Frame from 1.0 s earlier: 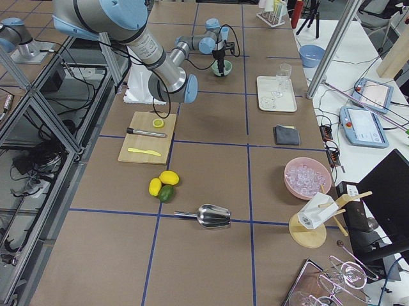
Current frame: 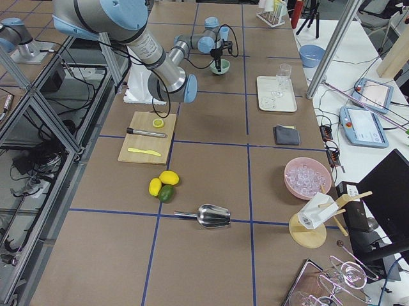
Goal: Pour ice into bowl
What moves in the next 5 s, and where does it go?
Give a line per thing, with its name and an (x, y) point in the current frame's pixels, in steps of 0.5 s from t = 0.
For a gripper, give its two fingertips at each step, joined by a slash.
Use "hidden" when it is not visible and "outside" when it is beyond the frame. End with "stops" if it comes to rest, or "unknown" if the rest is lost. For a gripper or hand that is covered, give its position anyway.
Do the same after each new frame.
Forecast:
light green bowl: (220, 66) (226, 72) (232, 78) (228, 100) (221, 129) (214, 157) stops
robot's right gripper: (220, 72)/(220, 72) (227, 66)/(227, 67) (235, 79)/(235, 80) (234, 114)/(234, 115) (222, 149)/(222, 150) (217, 169)/(217, 169) (219, 167)/(221, 173) (229, 171)/(234, 188) (230, 193)/(234, 214) (214, 207)/(214, 230) (212, 209)/(213, 232)

